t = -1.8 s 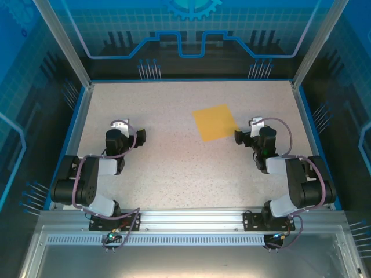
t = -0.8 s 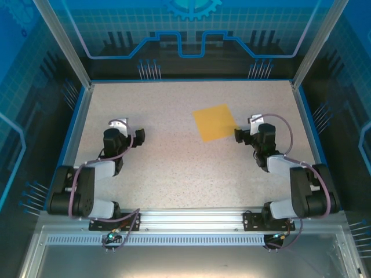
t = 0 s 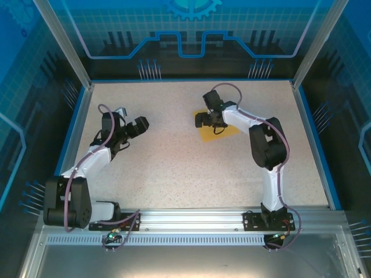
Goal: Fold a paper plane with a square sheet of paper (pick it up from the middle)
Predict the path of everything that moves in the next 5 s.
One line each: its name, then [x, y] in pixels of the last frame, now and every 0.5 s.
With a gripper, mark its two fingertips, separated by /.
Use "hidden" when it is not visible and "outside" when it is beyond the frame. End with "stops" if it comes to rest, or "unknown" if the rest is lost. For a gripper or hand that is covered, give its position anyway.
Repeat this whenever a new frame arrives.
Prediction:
yellow square paper sheet: [216, 122] [211, 136] [208, 145] [208, 146] [208, 146] [208, 146] [203, 148] [200, 146] [198, 144] [198, 145] [198, 147]
robot's left gripper: [130, 130]/[145, 122] [136, 132]/[151, 124] [139, 134]/[154, 126] [139, 134]/[154, 125] [140, 136]/[154, 127] [140, 136]/[154, 127] [142, 136]/[155, 127] [151, 137]/[162, 129] [162, 142]/[173, 135] [170, 141]/[180, 135] [171, 141]/[182, 136]
robot's right gripper: [200, 124]/[217, 123] [196, 131]/[213, 131] [189, 152]/[209, 150] [195, 143]/[214, 140] [196, 145]/[214, 143] [199, 146]/[212, 144] [197, 148]/[201, 148] [186, 142]/[189, 143] [197, 140]/[200, 141] [202, 145]/[205, 146] [200, 145]/[205, 146]

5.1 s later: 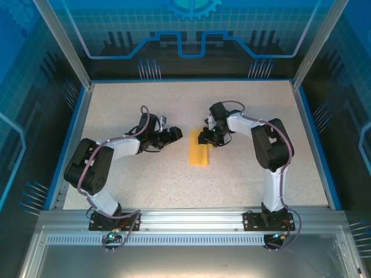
robot's left gripper: [171, 141]/[182, 136] [171, 141]/[181, 135] [170, 141]/[181, 135] [171, 141]/[181, 136] [172, 141]/[182, 136] [187, 144]/[190, 142] [193, 146]/[193, 146] [192, 149]/[192, 149] stops

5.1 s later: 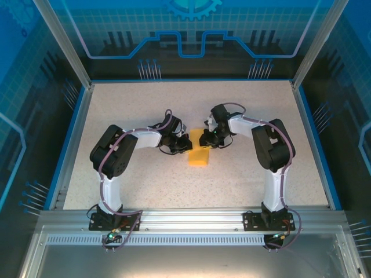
yellow square paper sheet: [199, 147] [199, 146] [199, 147] [199, 147] [199, 147] [200, 147] [200, 147] [199, 148] [199, 148] [195, 153] [195, 153]
robot's left gripper: [191, 150]/[191, 150] [191, 150]/[192, 150] [191, 150]/[192, 150] [191, 150]/[192, 150] [191, 150]/[192, 150] [191, 150]/[192, 150] [192, 150]/[192, 150] [192, 150]/[192, 150] [192, 150]/[192, 150] [190, 141]/[191, 141] [189, 141]/[190, 141]
robot's right gripper: [201, 147]/[204, 147] [199, 149]/[202, 149] [202, 156]/[205, 157] [202, 161]/[205, 162] [203, 160]/[206, 161] [204, 142]/[206, 143] [202, 133]/[205, 134] [205, 134]/[208, 135] [205, 133]/[208, 134] [192, 141]/[194, 141] [193, 139]/[196, 140]

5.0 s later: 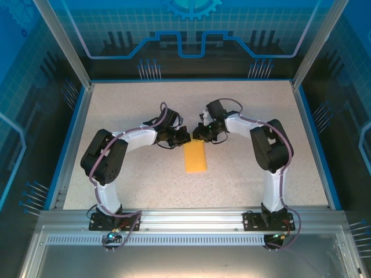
robot's left gripper: [189, 141]/[190, 141] [197, 138]/[197, 138] [201, 137]/[202, 137] [201, 139]/[201, 139] [201, 139]/[201, 139] [203, 138]/[204, 138] [203, 141]/[204, 141] [201, 142]/[201, 142] [201, 142]/[201, 142] [202, 140]/[202, 140] [200, 136]/[200, 136]
robot's right gripper: [193, 139]/[196, 140] [200, 146]/[202, 147] [200, 145]/[201, 145] [201, 148]/[202, 148] [202, 159]/[204, 160] [203, 157]/[205, 158] [202, 160]/[203, 160] [201, 164]/[202, 165] [203, 165]/[205, 166] [199, 158]/[200, 159] [199, 159]/[200, 159]

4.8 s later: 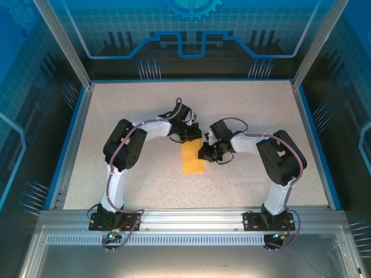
yellow square paper sheet: [192, 155] [192, 155] [192, 155] [192, 155] [191, 156] [191, 156] [190, 157] [191, 163] stops
robot's left gripper: [200, 138]/[201, 138] [199, 136]/[200, 136] [199, 137]/[199, 136] [199, 136]/[200, 136] [201, 136]/[201, 136] [200, 138]/[200, 138] [200, 138]/[200, 138] [200, 138]/[200, 138] [196, 134]/[199, 133] [175, 139]/[184, 135] [169, 150]/[178, 145]
robot's right gripper: [199, 159]/[200, 159] [199, 159]/[200, 159] [198, 144]/[199, 145] [197, 147]/[198, 148] [197, 147]/[198, 148] [196, 150]/[197, 150] [194, 162]/[195, 163] [194, 173]/[196, 174] [196, 163]/[199, 164] [195, 148]/[199, 149] [195, 150]/[199, 151]

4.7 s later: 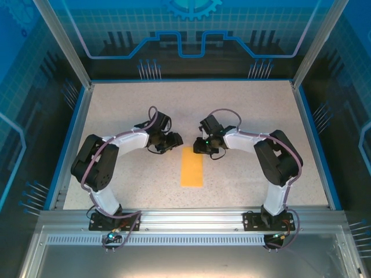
yellow square paper sheet: [192, 166] [193, 163] [193, 159] stops
robot's left gripper: [171, 148]/[180, 144] [168, 151]/[178, 146] [170, 159]/[180, 154] [175, 167]/[185, 161] [177, 173]/[188, 168] [178, 174]/[189, 169] [179, 172]/[190, 167] [179, 174]/[190, 169] [181, 174]/[192, 169] [186, 173]/[197, 169] [182, 174]/[194, 171]
robot's right gripper: [196, 151]/[200, 151] [195, 149]/[199, 149] [197, 142]/[202, 142] [194, 146]/[200, 147] [196, 146]/[201, 147] [197, 145]/[201, 146] [197, 139]/[201, 140] stops

